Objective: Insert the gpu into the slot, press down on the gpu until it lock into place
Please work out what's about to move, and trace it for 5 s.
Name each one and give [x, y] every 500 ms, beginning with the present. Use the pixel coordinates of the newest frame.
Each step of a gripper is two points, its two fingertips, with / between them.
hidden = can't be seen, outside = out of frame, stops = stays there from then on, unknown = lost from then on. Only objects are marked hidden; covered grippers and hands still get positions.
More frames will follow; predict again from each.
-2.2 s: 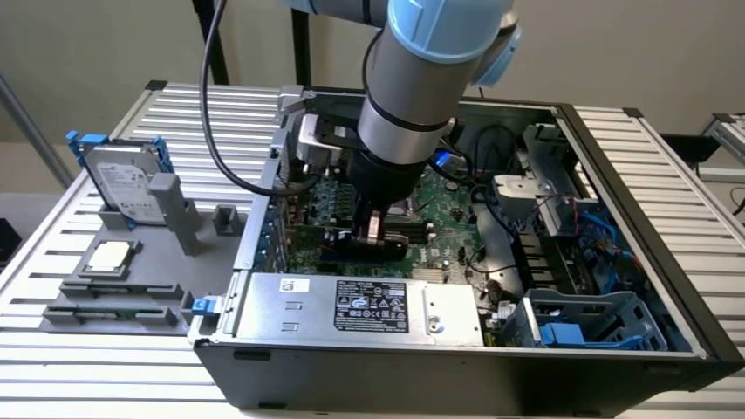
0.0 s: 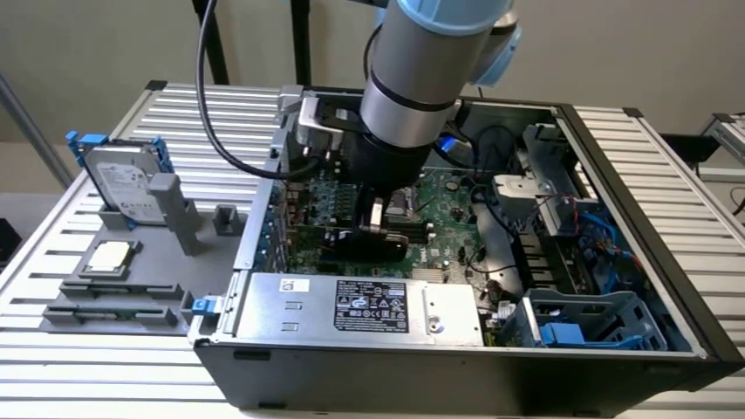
gripper: [365, 217]/[364, 232] [365, 205]/[364, 221] [364, 205]/[364, 208] [358, 206]/[358, 206] [356, 207]/[356, 207] [356, 207]/[356, 207] [356, 207]/[356, 207] [357, 207]/[357, 208] [357, 210]/[357, 210] [355, 213]/[355, 213] [354, 216]/[354, 217]

